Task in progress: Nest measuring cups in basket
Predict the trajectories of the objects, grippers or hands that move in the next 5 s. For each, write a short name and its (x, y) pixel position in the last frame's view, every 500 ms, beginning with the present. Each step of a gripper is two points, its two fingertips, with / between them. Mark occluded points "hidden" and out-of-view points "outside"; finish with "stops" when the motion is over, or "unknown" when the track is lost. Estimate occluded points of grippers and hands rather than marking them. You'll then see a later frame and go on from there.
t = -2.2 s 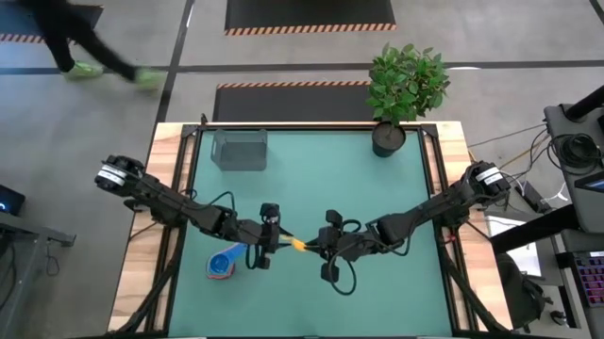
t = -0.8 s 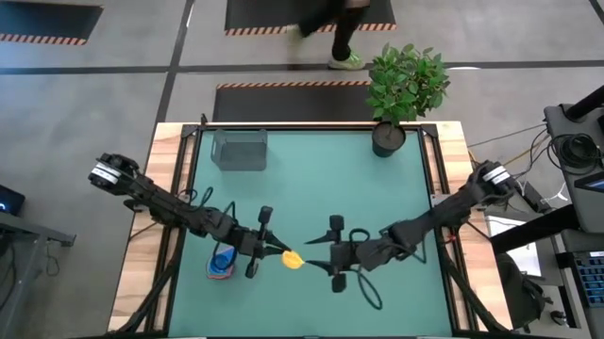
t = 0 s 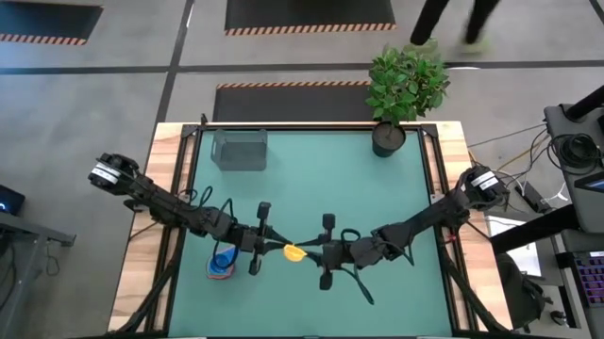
yellow measuring cup: (293, 253) (293, 254) (293, 254) (283, 254) (259, 253) (235, 251) (229, 251) (226, 252) (227, 250) stops
robot's left gripper: (292, 245)/(292, 245) (292, 244)/(292, 246) (288, 235)/(287, 246) (257, 222)/(255, 235) (235, 213)/(231, 227) (226, 210)/(222, 223) (225, 209)/(221, 223) (226, 210)/(222, 223) (241, 235)/(236, 247) (217, 255)/(214, 267) (224, 257)/(221, 268)
robot's right gripper: (293, 250)/(294, 247) (293, 248)/(293, 248) (294, 248)/(294, 248) (283, 252)/(283, 252) (259, 244)/(259, 244) (240, 244)/(240, 244) (235, 242)/(235, 242) (229, 245)/(229, 245) (231, 243)/(231, 243) stops

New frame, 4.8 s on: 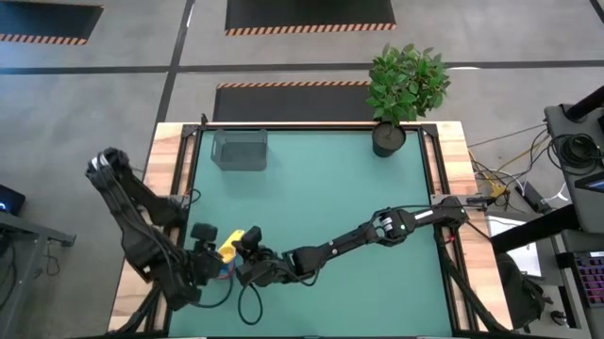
yellow measuring cup: (229, 249) (230, 248) (230, 248) (227, 252) (223, 257) (226, 258) (228, 256) (228, 255) (225, 257) (222, 256) (218, 255)
robot's left gripper: (222, 259)/(219, 270) (223, 254)/(222, 265) (223, 260)/(223, 261) (217, 260)/(217, 261) (214, 270)/(214, 271) stops
robot's right gripper: (232, 241)/(232, 241) (232, 241)/(232, 241) (232, 242)/(231, 242) (235, 244)/(234, 240) (244, 232)/(243, 229) (274, 200)/(274, 197) (304, 190)/(305, 188) stops

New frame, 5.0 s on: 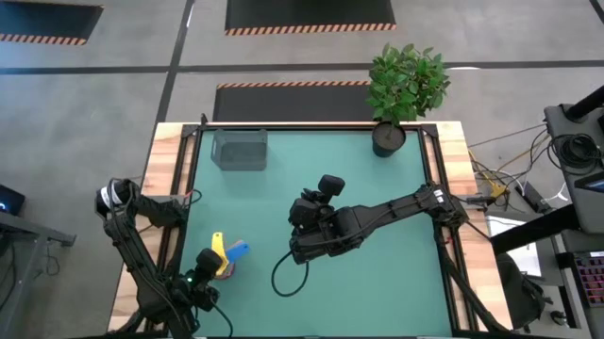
robot's left gripper: (217, 269)/(213, 274) (221, 264)/(219, 268) (222, 248)/(222, 248) (206, 245)/(206, 245) (209, 240)/(209, 240) (215, 240)/(215, 240) (218, 242)/(218, 242) (219, 242)/(219, 242) (226, 243)/(226, 243) (225, 240)/(225, 240) (226, 246)/(226, 246)
robot's right gripper: (303, 193)/(305, 190) (304, 199)/(305, 197) (311, 233)/(311, 231) (299, 245)/(299, 243) (300, 243)/(299, 240) (309, 237)/(309, 234) stops

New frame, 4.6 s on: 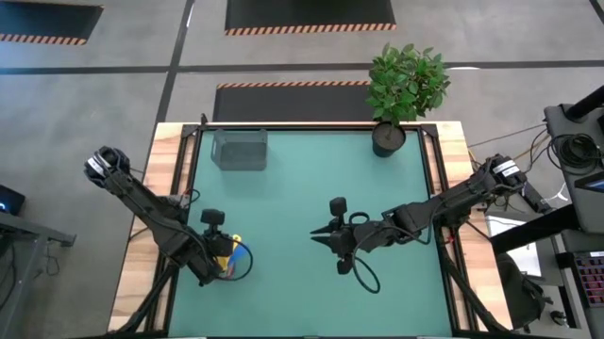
robot's left gripper: (226, 241)/(226, 241) (227, 247)/(227, 247) (220, 237)/(220, 237) (228, 246)/(228, 246) (225, 243)/(225, 243) (228, 248)/(228, 248) (230, 249)/(230, 249) (238, 257)/(238, 257) (249, 265)/(249, 265) (246, 254)/(246, 254) (250, 257)/(250, 257)

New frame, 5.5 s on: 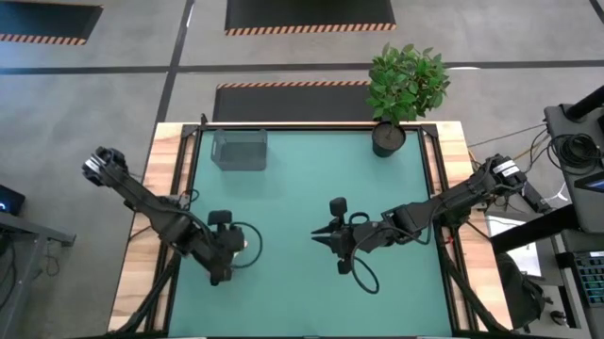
yellow measuring cup: (229, 257) (229, 256) (228, 255) (228, 255) (228, 255) (229, 256) (234, 260) (252, 229) (253, 181) (250, 141) (245, 136)
gray measuring cup: hidden hidden hidden (226, 261) (226, 261) (226, 261) (231, 264) (248, 232) (250, 183) (247, 144) (242, 139)
red measuring cup: hidden hidden hidden (225, 263) (225, 263) (226, 263) (230, 266) (246, 232) (249, 184) (246, 145) (241, 140)
robot's left gripper: (240, 250)/(240, 250) (223, 283)/(223, 292) (218, 287)/(219, 306) (222, 267)/(223, 283) (221, 268)/(222, 283) (221, 272)/(222, 278) (223, 276)/(223, 280) (243, 251)/(242, 255) (240, 191)/(238, 195) (240, 152)/(239, 156) (232, 146)/(231, 149)

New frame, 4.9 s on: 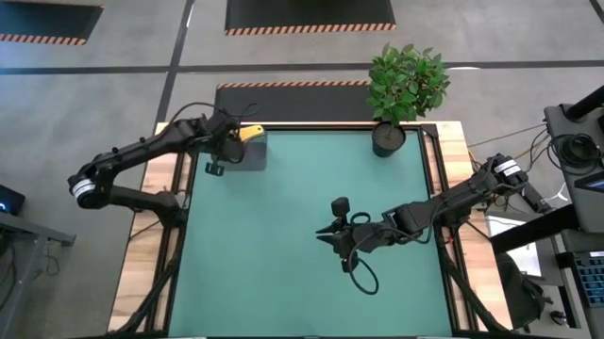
yellow measuring cup: (244, 135) (246, 140) (246, 143) (243, 144) stops
gray measuring cup: (242, 137) (243, 143) (242, 146) (241, 147) stops
red measuring cup: (241, 139) (242, 144) (241, 147) (240, 148) (240, 148) stops
robot's left gripper: (233, 146)/(232, 149) (232, 150)/(231, 153) (232, 153)/(231, 156) (233, 155)/(232, 158) (235, 154)/(234, 158) (236, 157)/(234, 161) (234, 155)/(232, 162) (231, 150)/(229, 158) (259, 167)/(258, 171) (256, 215)/(256, 215) (236, 214)/(236, 214)
robot's right gripper: (314, 237)/(314, 234) (314, 237)/(314, 234) (314, 237)/(314, 234) (314, 237)/(314, 234) (314, 237)/(314, 234) (314, 237)/(314, 234) (314, 237)/(314, 234) (314, 237)/(314, 234) (317, 237)/(316, 234) (339, 218)/(338, 215) (369, 205)/(368, 202)

